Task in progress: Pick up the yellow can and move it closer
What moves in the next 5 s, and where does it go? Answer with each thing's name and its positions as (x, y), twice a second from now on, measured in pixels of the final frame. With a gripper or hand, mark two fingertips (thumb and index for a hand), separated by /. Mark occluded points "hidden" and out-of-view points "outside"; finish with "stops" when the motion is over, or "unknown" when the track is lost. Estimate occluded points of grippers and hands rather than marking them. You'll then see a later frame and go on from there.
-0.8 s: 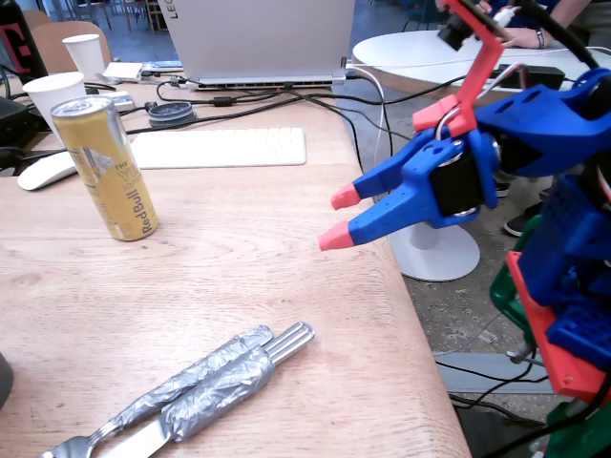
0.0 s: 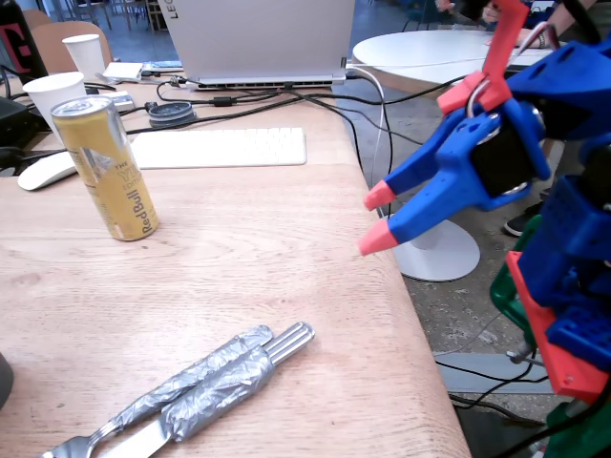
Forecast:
yellow Red Bull can: (106, 168) (106, 168) (106, 168) (106, 168) (106, 168) (106, 168) (106, 168) (107, 166) (107, 172) (126, 202) (175, 241)
blue gripper with red tips: (360, 249)/(366, 203) (263, 220)/(287, 182) (191, 200)/(222, 166) (134, 186)/(168, 154) (78, 172)/(114, 142) (39, 174)/(84, 142) (40, 167)/(84, 140) (44, 156)/(83, 139) (45, 158)/(77, 145) (61, 205)/(86, 177) (105, 262)/(127, 219)
hand on the left: (450, 7)/(440, 10) (449, 7)/(440, 11) (442, 9)/(434, 14) (431, 12)/(425, 19) (420, 15)/(415, 23) (411, 16)/(406, 26) (410, 16)/(405, 26) (411, 15)/(406, 24) (420, 10)/(414, 18) (429, 4)/(423, 11) outside

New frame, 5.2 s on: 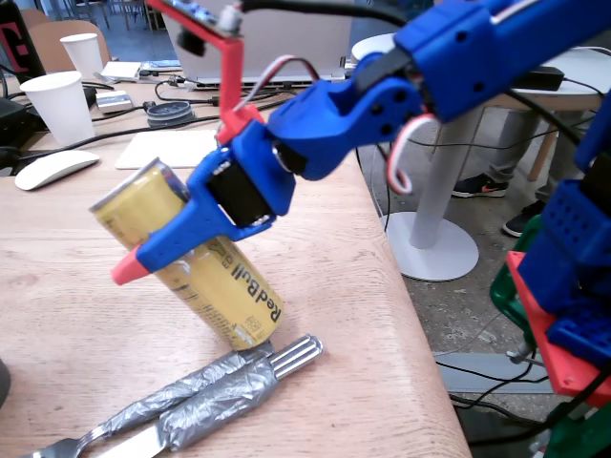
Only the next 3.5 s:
yellow Red Bull can: (188, 254) (243, 255) (270, 240) (304, 239) (335, 252) (366, 229) (347, 228) (327, 226)
knife with taped handle: (194, 417) (179, 423) stops
blue gripper with red tips: (114, 278)/(141, 231) (181, 278)/(206, 224) (219, 249)/(240, 204) (261, 247)/(277, 201) (279, 270)/(291, 219) (308, 242)/(320, 198) (296, 239)/(310, 195) (284, 235)/(301, 192)
hand on the left: outside outside (455, 4)/(448, 11) (479, 7)/(472, 13) (451, 6)/(442, 10) (486, 4)/(478, 11) (484, 6)/(477, 14) (482, 9)/(476, 16)

